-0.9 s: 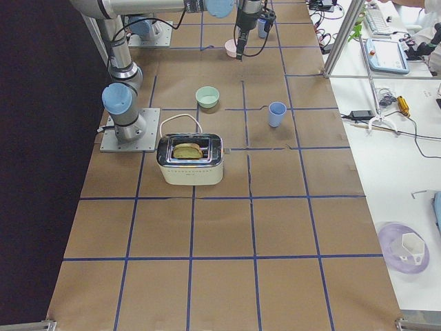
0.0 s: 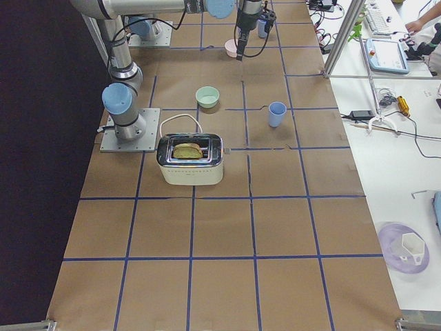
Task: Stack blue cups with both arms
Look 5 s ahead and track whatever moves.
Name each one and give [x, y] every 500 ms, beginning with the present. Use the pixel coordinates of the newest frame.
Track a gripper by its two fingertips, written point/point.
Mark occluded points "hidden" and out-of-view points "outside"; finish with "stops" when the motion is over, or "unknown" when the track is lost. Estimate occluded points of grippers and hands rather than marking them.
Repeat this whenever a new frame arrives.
blue cup: [277, 114] [277, 114] [277, 114] [277, 114] [277, 114] [277, 114] [277, 113] [277, 112] [274, 98] [271, 85] [272, 78]
blue cup: [264, 27] [264, 27] [264, 27] [264, 27] [264, 27] [264, 27] [265, 29] [267, 30] [266, 45] [266, 60] [266, 68]
right gripper: [239, 61]/[239, 55] [263, 80]/[262, 74] [280, 98]/[279, 91] [278, 112]/[277, 105] [276, 123]/[275, 116] [276, 123]/[275, 116] [277, 118]/[277, 113] [278, 113]/[278, 110] [276, 99]/[276, 96] [273, 85]/[273, 82] [274, 78]/[274, 75]
left gripper: outside outside outside outside [266, 18]/[266, 14] [265, 27]/[265, 22] [266, 28]/[266, 25] [267, 30]/[267, 27] [266, 44]/[266, 41] [265, 59]/[265, 55] [266, 61]/[266, 57]

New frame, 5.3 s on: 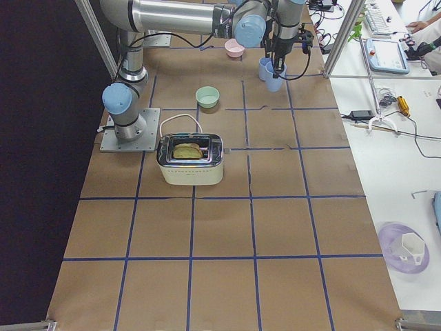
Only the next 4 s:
blue cup: [274, 77] [277, 62] [279, 47] [274, 49] [269, 54] [268, 57] [267, 61] stops
right gripper: [276, 77]/[276, 74] [278, 61]/[278, 58] [279, 46]/[279, 43] [274, 48]/[274, 46] [270, 53]/[270, 50] [271, 56]/[271, 52] [272, 59]/[271, 53] [265, 60]/[265, 54] [258, 61]/[258, 55]

